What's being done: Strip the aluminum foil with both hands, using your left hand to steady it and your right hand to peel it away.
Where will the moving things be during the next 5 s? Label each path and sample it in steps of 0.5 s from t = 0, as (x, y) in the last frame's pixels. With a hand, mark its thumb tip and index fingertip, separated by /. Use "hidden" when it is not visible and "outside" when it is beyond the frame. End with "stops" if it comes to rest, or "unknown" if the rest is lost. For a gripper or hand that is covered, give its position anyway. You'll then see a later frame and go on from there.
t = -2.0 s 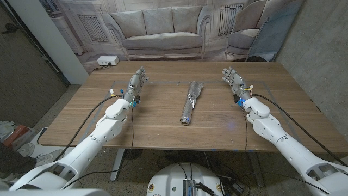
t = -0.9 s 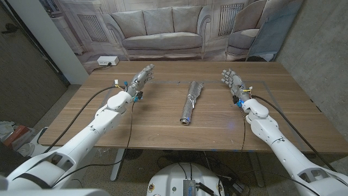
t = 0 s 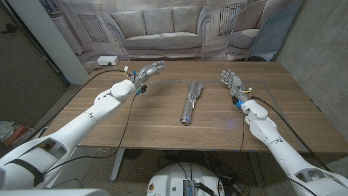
left hand: (163, 67)/(164, 61) (172, 69)/(169, 60) (176, 70)/(173, 60) (177, 71)/(174, 62) (181, 72)/(175, 65) (184, 75)/(174, 73) (188, 79)/(176, 80) (189, 81)/(179, 83) (190, 83)/(179, 83) (190, 85)/(178, 84) (192, 87)/(178, 86)
right hand: (229, 70)/(223, 71) (229, 70)/(223, 71) (230, 70)/(223, 71) (230, 70)/(223, 72) (230, 71)/(223, 72) (230, 72)/(224, 73) (231, 72)/(224, 73) (232, 72)/(224, 73) (233, 72)/(226, 73) (235, 73)/(227, 73) (237, 74)/(229, 75)

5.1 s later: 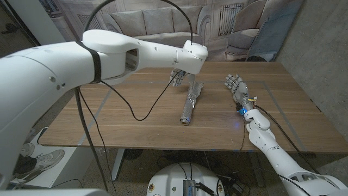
aluminum foil roll: (191, 102) (191, 102) (191, 102) (191, 102) (191, 102) (190, 102) (189, 101) (192, 98) (199, 93) (206, 88) (209, 83)
left hand: (192, 87)/(178, 86) (195, 89)/(179, 89) (196, 91)/(181, 91) (197, 93)/(183, 94) (196, 96)/(185, 96) (195, 98)/(185, 98) (194, 98)/(186, 98) (196, 95)/(189, 94) (203, 87)/(195, 87) (209, 79)/(202, 79) (210, 74)/(204, 76)

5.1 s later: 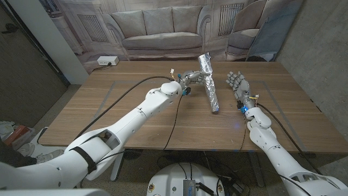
aluminum foil roll: (209, 83) (208, 76) (206, 75) (204, 75) (202, 75) (202, 75) (201, 74) (201, 74) (200, 75) (199, 77) (198, 78)
left hand: (210, 73)/(204, 75) (209, 66)/(205, 68) (205, 66)/(207, 67) (201, 66)/(208, 65) (198, 66)/(209, 65) (196, 66)/(208, 64) (195, 65)/(207, 63) (192, 64)/(206, 62) (192, 65)/(205, 63) (190, 67)/(202, 64) (189, 68)/(199, 65)
right hand: (239, 71)/(231, 72) (238, 70)/(230, 71) (237, 70)/(229, 71) (237, 69)/(228, 71) (236, 69)/(227, 70) (235, 68)/(226, 69) (233, 66)/(224, 68) (231, 64)/(222, 66) (227, 62)/(219, 64) (221, 58)/(214, 62) (213, 57)/(209, 61)

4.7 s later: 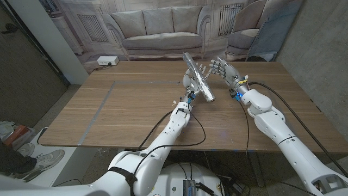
aluminum foil roll: (198, 77) (198, 79) (199, 81) (199, 81) (198, 81) (198, 81) (197, 81) (202, 84) (204, 89) (204, 90) (200, 89)
left hand: (190, 68)/(202, 64) (189, 69)/(197, 65) (188, 68)/(197, 67) (186, 67)/(198, 68) (186, 67)/(198, 68) (186, 67)/(197, 68) (187, 68)/(196, 68) (188, 67)/(196, 68) (188, 66)/(196, 68) (186, 66)/(195, 67) (181, 64)/(191, 64)
right hand: (217, 57)/(212, 61) (210, 57)/(207, 60) (206, 56)/(207, 61) (202, 57)/(205, 62) (198, 57)/(202, 64) (192, 57)/(198, 65) (186, 56)/(193, 66) (182, 56)/(189, 65) stops

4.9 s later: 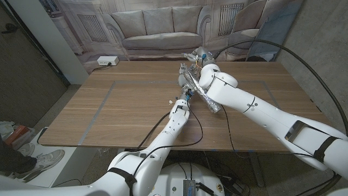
aluminum foil roll: (201, 90) (196, 85) (195, 80) (194, 76) (194, 76) (194, 77) (195, 78) (195, 79) (197, 80) (201, 84) (203, 87)
left hand: (182, 64)/(192, 65) (176, 63)/(186, 62) (176, 59)/(185, 58) (176, 56)/(185, 55) (176, 55)/(185, 54) (176, 56)/(186, 54) (177, 56)/(187, 54) (176, 58)/(188, 56) (178, 60)/(190, 58) (183, 62)/(194, 60) (185, 64)/(196, 61)
right hand: (183, 54)/(190, 64) (184, 55)/(191, 64) (184, 56)/(191, 65) (184, 57)/(191, 66) (185, 59)/(192, 67) (185, 61)/(193, 68) (186, 62)/(194, 69) (187, 63)/(195, 70) stops

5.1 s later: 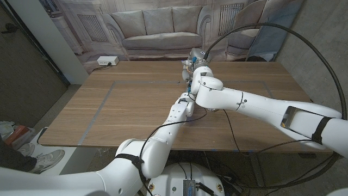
aluminum foil roll: (203, 87) (203, 87) (203, 85) (206, 84) (210, 83) (208, 84) (205, 87) (202, 88) (200, 87) (200, 84) (200, 82)
left hand: (184, 64)/(196, 62) (184, 63)/(195, 61) (184, 60)/(196, 60) (191, 64)/(203, 63) (199, 67)/(210, 66) (198, 69)/(208, 68) (195, 73)/(205, 71) (193, 75)/(203, 74) (191, 75)/(203, 73) stops
right hand: (188, 65)/(197, 71) (189, 65)/(198, 72) (189, 66)/(198, 72) (190, 67)/(199, 71) (190, 67)/(199, 71) (191, 68)/(200, 71) (192, 68)/(201, 70) (193, 67)/(202, 68) (194, 65)/(203, 65) (195, 62)/(204, 62) (196, 57)/(205, 57)

